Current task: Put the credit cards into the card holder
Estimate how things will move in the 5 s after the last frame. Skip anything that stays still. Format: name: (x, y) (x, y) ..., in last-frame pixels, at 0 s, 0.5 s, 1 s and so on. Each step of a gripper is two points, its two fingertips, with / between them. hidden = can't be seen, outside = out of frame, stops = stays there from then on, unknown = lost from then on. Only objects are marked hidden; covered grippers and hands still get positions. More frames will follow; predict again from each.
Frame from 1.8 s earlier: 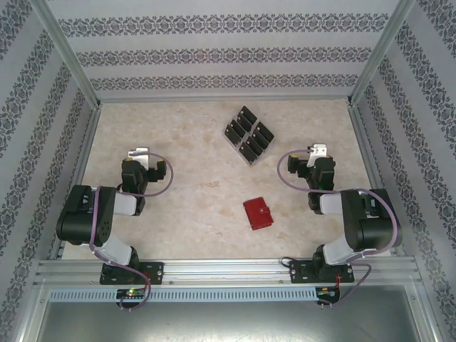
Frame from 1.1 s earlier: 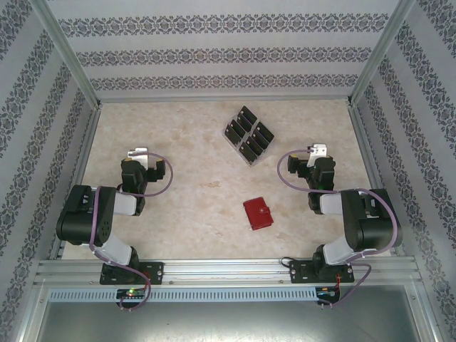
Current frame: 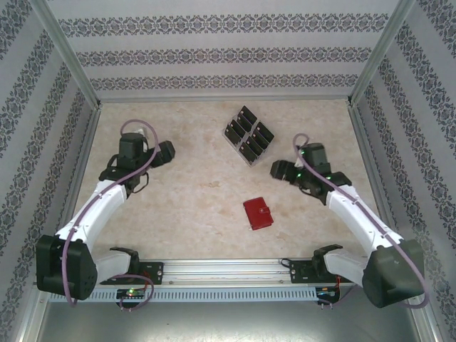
red card holder: (258, 213) (258, 213) (246, 208) (242, 206) (239, 204) (237, 203) (236, 203) (234, 203) (232, 203) (229, 202) (224, 196)
robot's left gripper: (145, 155)/(168, 147) (178, 187)/(197, 176) (192, 190)/(210, 180) (204, 190)/(222, 182) (210, 192)/(227, 184) (212, 194)/(230, 186) (214, 197)/(231, 189) (214, 196)/(232, 189) (214, 197)/(232, 189) (214, 197)/(232, 189) (208, 185)/(226, 177)
robot's right gripper: (274, 169)/(291, 174) (262, 213)/(276, 215) (256, 211)/(257, 211) (248, 206)/(249, 206) (242, 204)/(251, 207) (241, 201)/(251, 206) (243, 202)/(250, 205) (235, 196)/(245, 200) (236, 198)/(245, 202) (237, 198)/(237, 198) (234, 189)/(235, 189)

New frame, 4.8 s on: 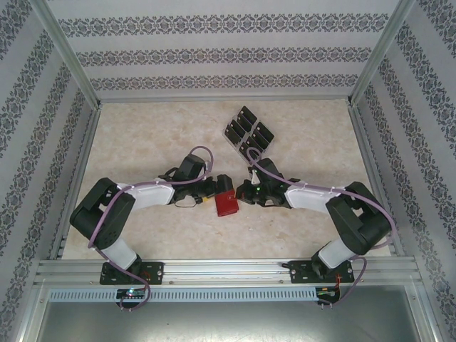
red card holder: (226, 202) (220, 187) (216, 175) (216, 175) (215, 176) (213, 174) (214, 173) (216, 174) (216, 175) (216, 178) (215, 189)
robot's left gripper: (213, 195)/(231, 187) (203, 171)/(218, 161) (208, 168)/(214, 160) (212, 164)/(214, 162) (211, 165)/(212, 164) (210, 163)/(212, 162) (212, 163)/(213, 162) (213, 162)/(214, 161) (214, 163)/(215, 162) (214, 167)/(215, 166) (211, 183)/(212, 182)
robot's right gripper: (236, 196)/(236, 196) (231, 179)/(231, 179) (227, 171)/(228, 172) (227, 171)/(227, 171) (226, 164)/(235, 167) (218, 170)/(229, 170) (215, 174)/(226, 173) (217, 171)/(223, 171) (226, 171)/(226, 171) (234, 179)/(235, 179) (231, 191)/(231, 191)

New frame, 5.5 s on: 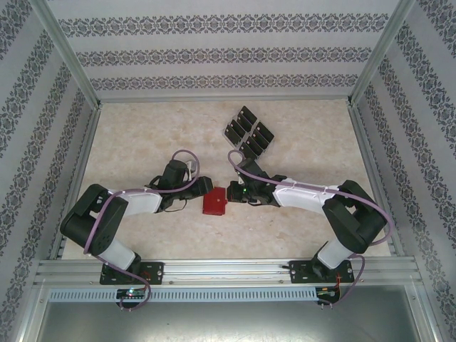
robot's left gripper: (204, 188)/(212, 185) (192, 185)/(207, 180) (193, 185)/(209, 180) (193, 188)/(209, 183) (195, 183)/(210, 177) (196, 189)/(211, 183) (193, 195)/(208, 188) (194, 192)/(210, 185) (190, 196)/(204, 190) (190, 196)/(204, 190) (180, 196)/(197, 190)
robot's right gripper: (229, 195)/(229, 195) (224, 187)/(225, 187) (220, 182)/(221, 182) (221, 182)/(221, 183) (221, 182)/(221, 182) (221, 182)/(221, 182) (235, 189)/(235, 190) (240, 197)/(241, 197) (239, 196)/(244, 198) (228, 188)/(231, 189) (221, 202)/(222, 202)

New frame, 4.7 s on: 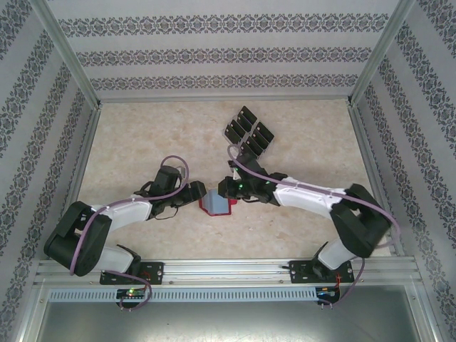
robot's left gripper: (190, 196)/(204, 190) (174, 201)/(192, 196) (172, 198)/(192, 194) (181, 183)/(201, 181) (184, 196)/(202, 198) (176, 203)/(193, 206) (177, 200)/(195, 203) (179, 195)/(199, 197) (181, 195)/(201, 197) (179, 199)/(198, 201) (179, 198)/(199, 200)
robot's right gripper: (219, 190)/(221, 191) (222, 203)/(223, 203) (221, 203)/(222, 203) (221, 203)/(222, 203) (222, 203)/(222, 203) (222, 203)/(223, 203) (223, 196)/(231, 198) (242, 142)/(255, 145) (245, 147)/(255, 145) (244, 153)/(253, 149) (246, 151)/(253, 148)

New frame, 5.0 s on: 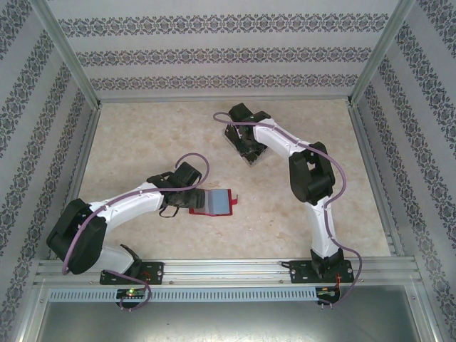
black credit card: (248, 153) (247, 153) (244, 150) (239, 145) (234, 146) (223, 176) (215, 195) (211, 196) (211, 199) stops
robot's left gripper: (179, 198)/(199, 200) (179, 198)/(199, 200) (180, 198)/(199, 200) (180, 198)/(199, 200) (178, 198)/(198, 200) (172, 201)/(192, 203) (170, 206)/(190, 208) stops
robot's right gripper: (246, 151)/(253, 148) (246, 151)/(252, 149) (247, 151)/(250, 150) (247, 152)/(247, 152) (241, 142)/(241, 142) (228, 173)/(229, 173) (219, 197)/(220, 197) (214, 195)/(214, 195) (216, 199)/(217, 199) (214, 201)/(215, 201) (214, 202)/(215, 202)

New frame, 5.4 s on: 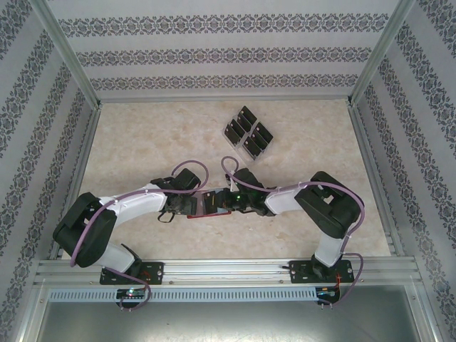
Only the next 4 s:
robot's left gripper: (171, 206)/(190, 208) (172, 207)/(191, 208) (172, 207)/(191, 208) (173, 207)/(191, 208) (176, 195)/(195, 196) (190, 191)/(209, 192) (202, 196)/(220, 198) (204, 197)/(222, 198) (196, 198)/(214, 200)
robot's right gripper: (213, 202)/(215, 203) (210, 200)/(220, 202) (208, 202)/(219, 204) (208, 201)/(222, 203) (228, 200)/(232, 201) (231, 203)/(232, 203) stops

